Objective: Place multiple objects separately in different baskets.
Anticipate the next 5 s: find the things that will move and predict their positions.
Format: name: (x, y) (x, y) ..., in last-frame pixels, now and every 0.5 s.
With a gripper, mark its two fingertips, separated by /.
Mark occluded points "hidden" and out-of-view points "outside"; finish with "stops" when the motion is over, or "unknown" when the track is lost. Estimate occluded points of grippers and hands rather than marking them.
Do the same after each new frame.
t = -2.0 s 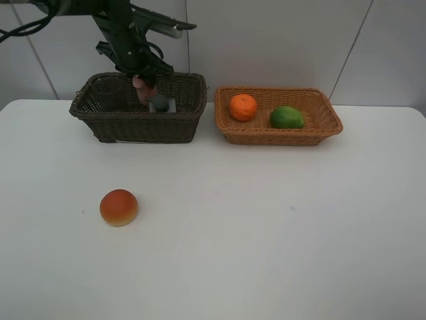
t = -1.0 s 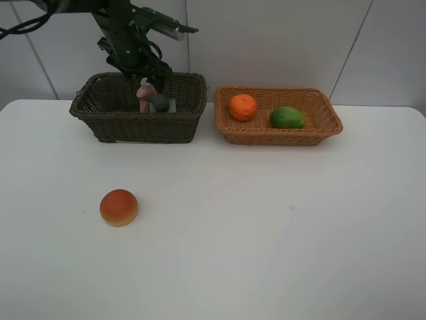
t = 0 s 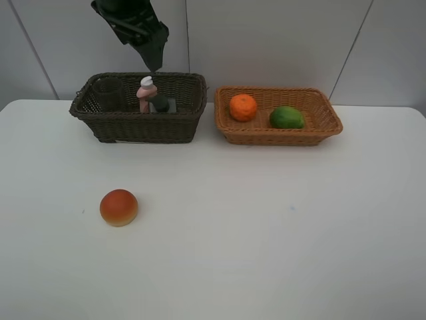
black robot gripper: (155, 71)/(145, 57) (135, 117)/(130, 99) (114, 179)/(113, 158) (119, 211)/(116, 189) (126, 217)/(115, 196) (126, 216)/(114, 195) (127, 217)/(114, 197) (128, 220)/(114, 198) (129, 226)/(114, 202) (130, 228)/(113, 204) (130, 227)/(112, 206)

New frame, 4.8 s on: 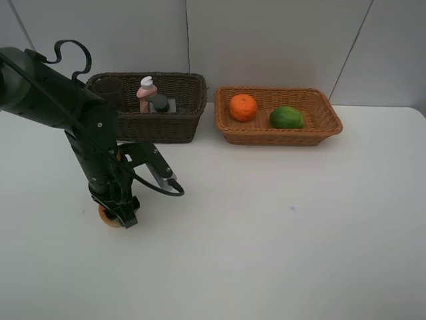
red-orange peach: (117, 209) (116, 210) (116, 210) (115, 206) (115, 180) (150, 133) (185, 97) (222, 70) (246, 78) (258, 90) (258, 107)
black robot gripper: (130, 227)/(113, 206) (129, 227)/(112, 207) (129, 227)/(112, 207) (129, 222)/(111, 203) (130, 195)/(110, 176) (167, 145)/(143, 128) (203, 108)/(178, 92) (239, 81)/(215, 65) (260, 88)/(239, 74) (269, 100)/(250, 87) (270, 108)/(247, 94)

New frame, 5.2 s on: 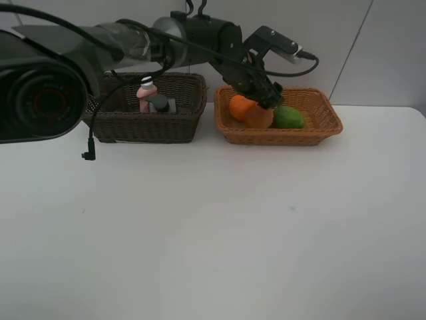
black robot gripper: (272, 109)/(246, 93) (272, 109)/(246, 93) (271, 110)/(246, 94) (262, 112)/(242, 94) (248, 100)/(233, 82) (202, 103)/(190, 85) (148, 114)/(138, 94) (113, 121)/(104, 100) outside outside outside

